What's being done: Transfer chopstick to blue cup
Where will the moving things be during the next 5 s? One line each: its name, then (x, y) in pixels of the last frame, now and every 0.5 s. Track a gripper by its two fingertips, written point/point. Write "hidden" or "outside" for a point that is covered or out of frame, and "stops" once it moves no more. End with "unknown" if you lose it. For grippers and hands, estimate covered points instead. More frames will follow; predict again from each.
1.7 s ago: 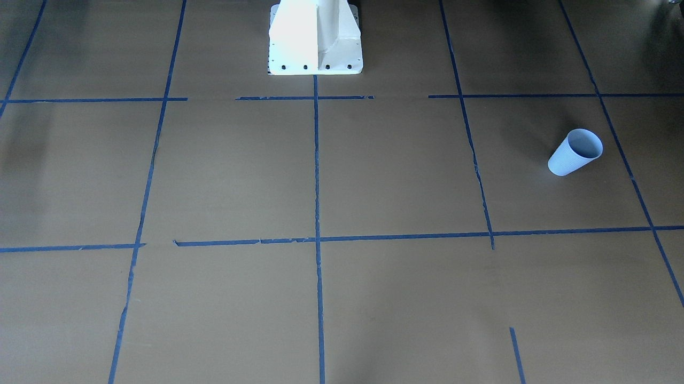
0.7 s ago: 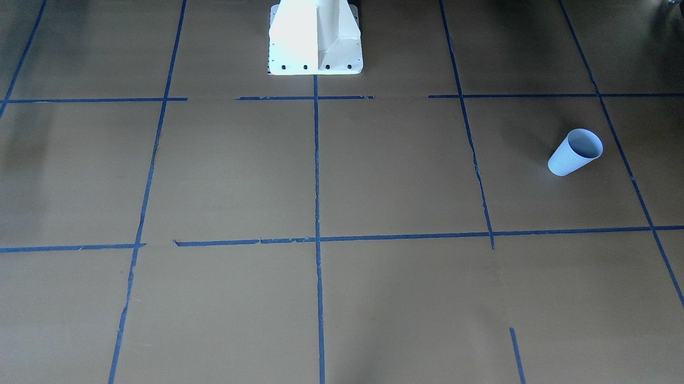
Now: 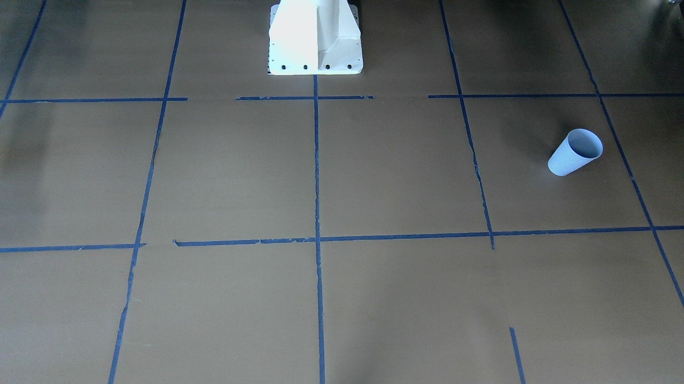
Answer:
blue cup: (575, 153) (575, 153) (575, 153) (575, 153) (574, 152) (566, 149) (485, 147) (401, 148) (368, 150) (335, 152) (315, 153)
robot's left gripper: outside outside/(647, 149) (628, 153)/(595, 148) (617, 148)/(585, 144) (602, 148)/(584, 145) (586, 146)/(585, 145) (528, 146)/(526, 146) (402, 143)/(400, 143) (343, 142)/(342, 142) (335, 144)/(333, 144) (343, 138)/(314, 136)

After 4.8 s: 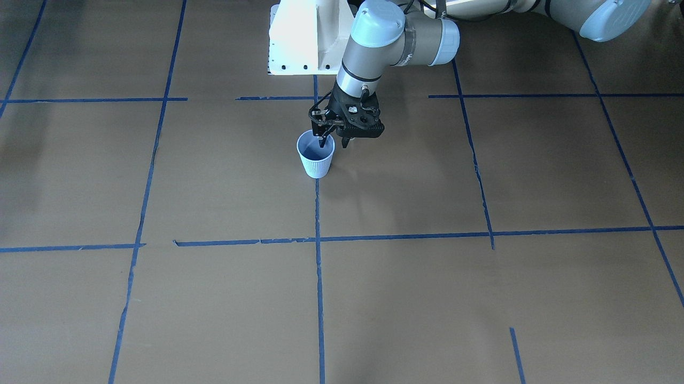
robot's left gripper: (339, 144)/(326, 144) (348, 123)/(309, 117) (363, 125)/(324, 119) (365, 122)/(326, 115) (367, 121)/(329, 115) (367, 121)/(329, 114) (367, 119)/(328, 113) (367, 118)/(328, 111) (370, 118)/(332, 111) (377, 117)/(339, 111) (379, 117)/(341, 111)

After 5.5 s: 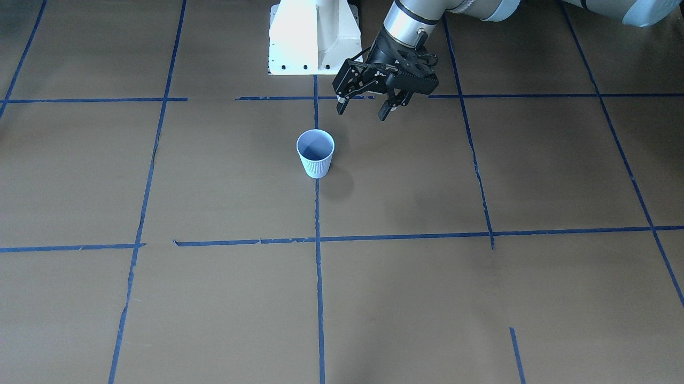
pink chopstick: hidden hidden hidden (65, 125) (183, 123) (288, 122) (297, 130) (302, 144) (306, 157) stops
robot's left gripper: (379, 118)/(341, 111) (378, 115)/(340, 107) (383, 106)/(343, 95) (386, 107)/(346, 96) (389, 108)/(349, 97) (397, 111)/(357, 100) (446, 137)/(402, 127) (484, 161)/(438, 156) (560, 185)/(510, 179) (683, 205)/(630, 190) outside
robot's right gripper: outside outside outside (78, 116)/(73, 119) (251, 110)/(247, 113) (278, 111)/(274, 114) (292, 123)/(288, 124) (301, 122)/(286, 129) (272, 117)/(233, 133) (143, 143)/(101, 156) outside

